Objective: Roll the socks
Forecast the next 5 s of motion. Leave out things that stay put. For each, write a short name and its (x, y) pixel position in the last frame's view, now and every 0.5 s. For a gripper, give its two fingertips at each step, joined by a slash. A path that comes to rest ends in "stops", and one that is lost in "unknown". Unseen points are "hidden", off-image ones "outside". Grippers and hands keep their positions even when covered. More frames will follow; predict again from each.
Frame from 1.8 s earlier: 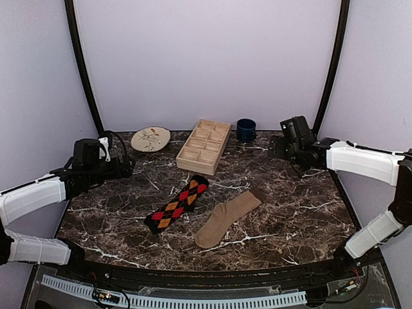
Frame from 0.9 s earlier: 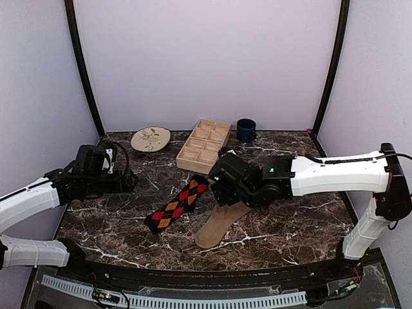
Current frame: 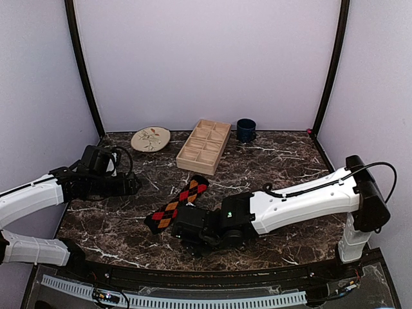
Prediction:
tan sock: hidden (228, 217) (228, 217) (228, 217) (228, 217) (228, 217) hidden (229, 212) (230, 209) (233, 204) (236, 201)
left gripper: (142, 183)/(138, 192) (142, 183)/(138, 192) (144, 180)/(140, 188) (146, 180)/(142, 188) (148, 180)/(143, 188) (148, 180)/(144, 188) (148, 180)/(144, 188) (151, 178)/(146, 187) (159, 177)/(154, 186) (169, 178)/(165, 188) (179, 178)/(174, 188)
right gripper: (189, 250)/(198, 259) (191, 257)/(203, 265) (191, 253)/(203, 261) (193, 250)/(206, 259) (195, 246)/(209, 258) (197, 245)/(210, 257) (201, 241)/(213, 253) (204, 230)/(216, 243) (210, 213)/(219, 227) (220, 201)/(228, 213) (233, 196)/(240, 205)

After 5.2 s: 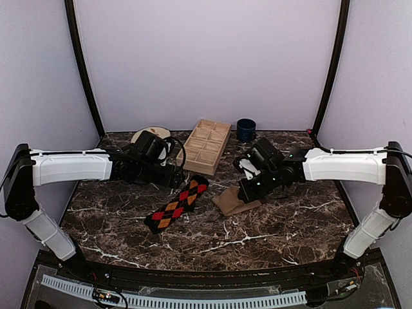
tan sock: (237, 200) (239, 199) (241, 197) (243, 197) (245, 197) (246, 198) stops
left gripper: (184, 178)/(179, 188) (194, 180)/(188, 189) (212, 184)/(205, 194) (226, 190)/(219, 199) (234, 193)/(227, 203) (235, 195)/(228, 205) (234, 198)/(227, 207) (233, 200)/(227, 209) stops
right gripper: (239, 194)/(246, 203) (247, 193)/(252, 201) (254, 189)/(259, 196) (256, 190)/(261, 197) (257, 190)/(262, 196) (257, 190)/(262, 197) (257, 193)/(262, 199) (256, 194)/(261, 199) (257, 193)/(262, 198) stops

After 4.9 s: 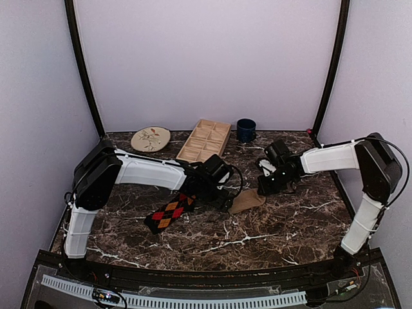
tan sock: (246, 201) (244, 200) (239, 198) (234, 198) (232, 198) (230, 199) stops
left gripper: (232, 202)/(226, 211) (231, 204)/(225, 212) (227, 209)/(222, 217) (222, 208)/(216, 218) (213, 202)/(209, 212) (196, 199)/(193, 210) stops
right gripper: (258, 191)/(263, 196) (255, 189)/(260, 194) (249, 185)/(254, 189) (241, 182)/(246, 187) (241, 170)/(247, 177) (229, 193)/(237, 202) (219, 196)/(226, 204) (210, 198)/(215, 205) (209, 201)/(215, 206) (209, 197)/(215, 201) (212, 200)/(219, 205)

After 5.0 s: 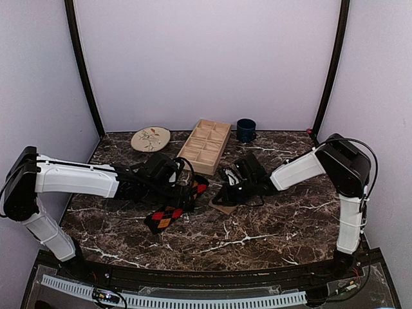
left gripper: (194, 200)/(191, 211) (195, 201)/(192, 211) (195, 200)/(192, 211) (195, 199)/(192, 210) (194, 199)/(191, 209) (194, 198)/(191, 209) (194, 198)/(191, 209) (194, 198)/(191, 209) (196, 198)/(192, 209) (205, 200)/(195, 211) (212, 203)/(200, 213)
right gripper: (212, 201)/(220, 205) (211, 198)/(218, 202) (214, 196)/(220, 202) (218, 202)/(226, 210) (222, 207)/(233, 218) (222, 209)/(233, 221) (220, 209)/(232, 221) (218, 210)/(231, 221) (219, 207)/(229, 219) (222, 214)/(227, 219) (226, 214)/(231, 218)

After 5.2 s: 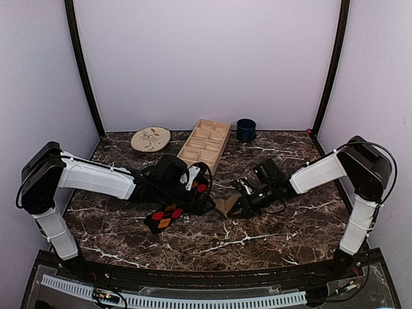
tan sock: (229, 205) (234, 205) (241, 204) (244, 202) stops
left gripper: (215, 205)/(203, 214) (217, 205)/(208, 216) (229, 206)/(217, 215) (234, 206)/(223, 214) (236, 205)/(226, 213) (236, 205)/(227, 212) (236, 203)/(228, 210) (236, 201)/(230, 207) (238, 200)/(232, 206) (240, 199)/(235, 205) (241, 199)/(236, 204)
right gripper: (227, 214)/(232, 218) (231, 213)/(236, 218) (237, 214)/(243, 218) (240, 212)/(246, 217) (242, 212)/(248, 217) (243, 212)/(249, 217) (243, 210)/(249, 215) (243, 207)/(249, 212) (247, 205)/(254, 211) (251, 202)/(260, 210) (249, 207)/(261, 218)

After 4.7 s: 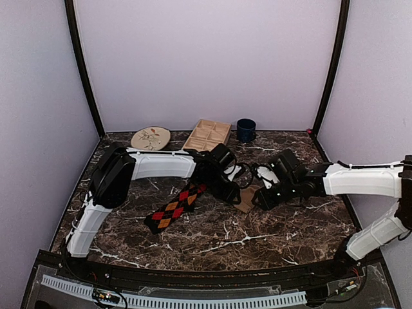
right gripper: (253, 201)/(263, 210) (247, 209)/(260, 222) (242, 212)/(254, 224) (240, 212)/(252, 223) (237, 211)/(248, 222) (236, 209)/(247, 221) (245, 207)/(256, 220) (249, 210)/(261, 223) (248, 215)/(260, 227) (242, 215)/(253, 226) (238, 214)/(250, 225)

